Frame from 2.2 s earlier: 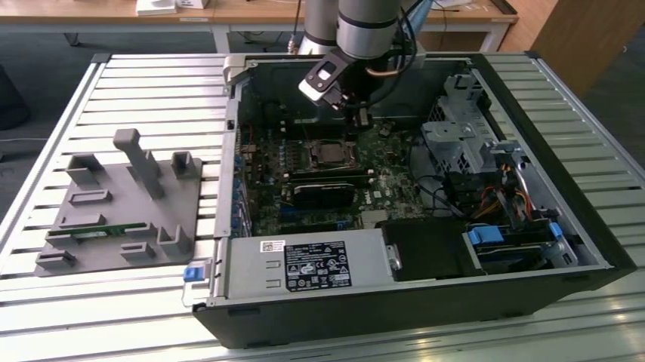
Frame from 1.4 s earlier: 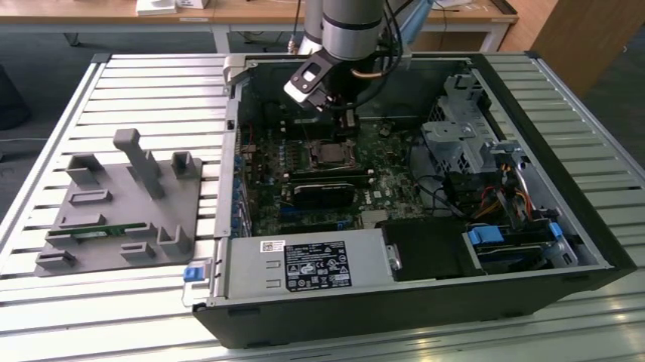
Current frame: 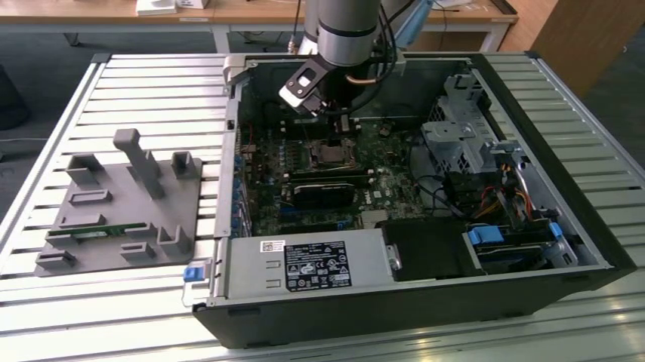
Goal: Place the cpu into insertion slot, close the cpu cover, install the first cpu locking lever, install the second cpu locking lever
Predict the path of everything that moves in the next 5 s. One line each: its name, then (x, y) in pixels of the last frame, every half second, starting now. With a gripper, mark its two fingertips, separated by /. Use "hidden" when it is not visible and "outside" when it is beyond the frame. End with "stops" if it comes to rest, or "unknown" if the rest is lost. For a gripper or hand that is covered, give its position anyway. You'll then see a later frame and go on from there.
metal cpu locking lever: (338, 153) (337, 154) (335, 155) (335, 156) (334, 158) (334, 159) (333, 161) stops
gripper: (333, 154)/(333, 153) (332, 154)/(331, 154) (330, 155)/(330, 154) (328, 155)/(327, 155) (325, 157)/(324, 156) (323, 160)/(323, 159) stops

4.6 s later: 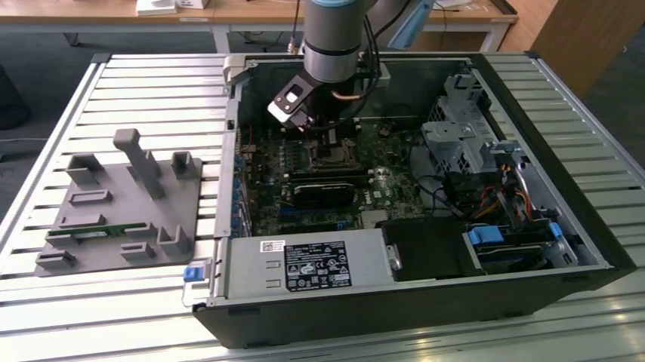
gripper: (323, 164)/(323, 163) (323, 162)/(323, 161) (324, 158)/(324, 157) (327, 158)/(326, 157) (329, 158)/(329, 157) (330, 158)/(330, 157) (331, 158)/(330, 157) (331, 157)/(331, 156) (331, 155)/(331, 154) (331, 151)/(331, 150) (332, 148)/(332, 147)

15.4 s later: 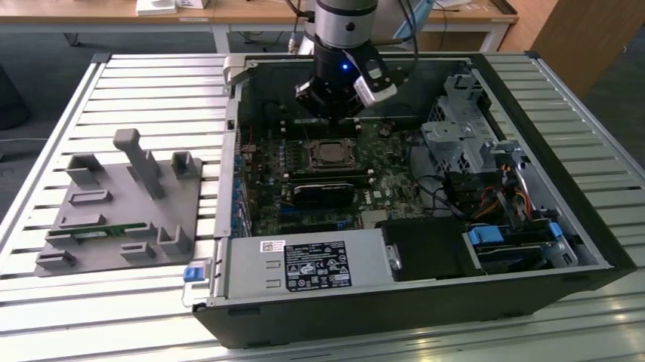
gripper: (331, 141)/(330, 141) (326, 141)/(325, 141) (320, 142)/(319, 142) (313, 142)/(312, 142) (307, 142)/(306, 143) (304, 142)/(303, 142) (299, 142)/(299, 142) (297, 139)/(296, 139) (295, 137)/(294, 137) (294, 134)/(293, 134) (294, 132)/(293, 132)

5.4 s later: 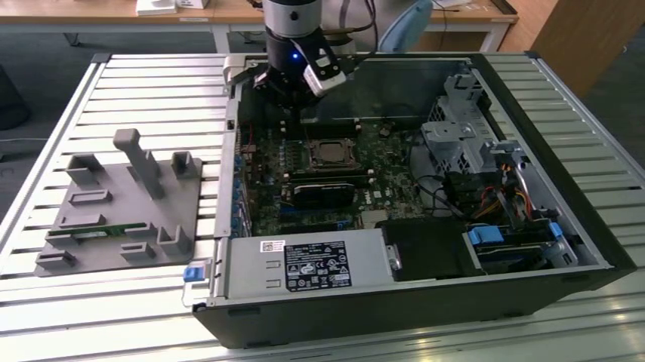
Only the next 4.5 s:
metal cpu locking lever: (306, 129) (311, 130) (316, 131) (321, 132) stops
gripper: (295, 131)/(294, 131) (303, 131)/(302, 131) (313, 130)/(312, 130) (319, 130)/(318, 130) (318, 127)/(317, 127) (319, 129)/(318, 129) (319, 130)/(319, 130) (322, 131)/(321, 132) stops

